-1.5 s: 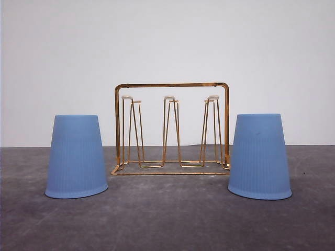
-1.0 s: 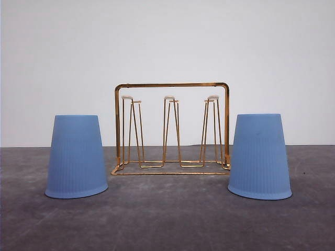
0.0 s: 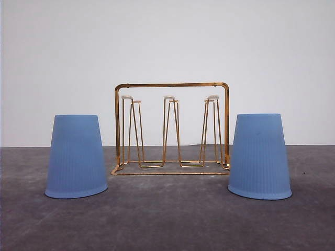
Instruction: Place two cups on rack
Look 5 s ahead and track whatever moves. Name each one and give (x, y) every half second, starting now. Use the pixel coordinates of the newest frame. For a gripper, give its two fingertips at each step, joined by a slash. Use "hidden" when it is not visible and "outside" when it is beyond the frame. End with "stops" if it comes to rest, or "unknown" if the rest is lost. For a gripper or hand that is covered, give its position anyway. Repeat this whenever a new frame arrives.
blue ribbed cup: (76, 157) (76, 157) (76, 157) (78, 141) (90, 86) (109, 43) (118, 87) (126, 123) stops
blue ribbed cup: (260, 157) (260, 157) (260, 157) (260, 157) (260, 157) (260, 157) (260, 157) (260, 157) (260, 157) (260, 157) (267, 154)
robot's left gripper: outside (22, 43)/(41, 30) (81, 109)/(103, 103) (88, 153)/(101, 152) (90, 85)/(103, 80) (115, 45)/(128, 40) (124, 127)/(146, 122) (99, 74)/(120, 64) (51, 78)/(75, 63) outside/(15, 111) outside/(17, 106)
robot's right gripper: outside outside outside outside outside outside outside outside (323, 37)/outside (264, 92)/(292, 102) (235, 148)/(251, 151)

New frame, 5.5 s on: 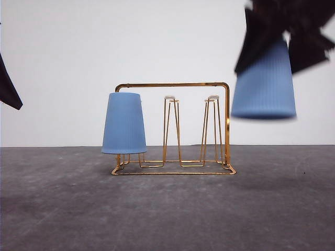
blue ribbed cup: (265, 79) (236, 62) (222, 105) (218, 119) (216, 123) stops
robot's left gripper: outside/(17, 106) outside/(17, 106) outside/(16, 106) outside/(14, 110) outside/(8, 116) outside/(7, 117) outside outside outside outside outside
robot's right gripper: (239, 71)/(251, 77) (214, 46)/(225, 50) (197, 108)/(217, 111) (202, 106)/(225, 112) (240, 78)/(262, 88) (288, 101)/(312, 111) (300, 92)/(301, 92) (295, 83)/(296, 83) (294, 82)/(295, 82) (291, 76)/(292, 76) (290, 73)/(291, 74)

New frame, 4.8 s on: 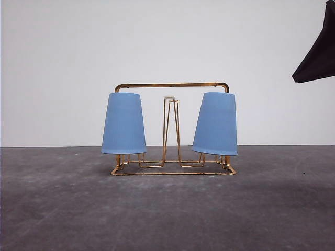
robot's right gripper: (290, 73)/(290, 73) outside outside outside stops

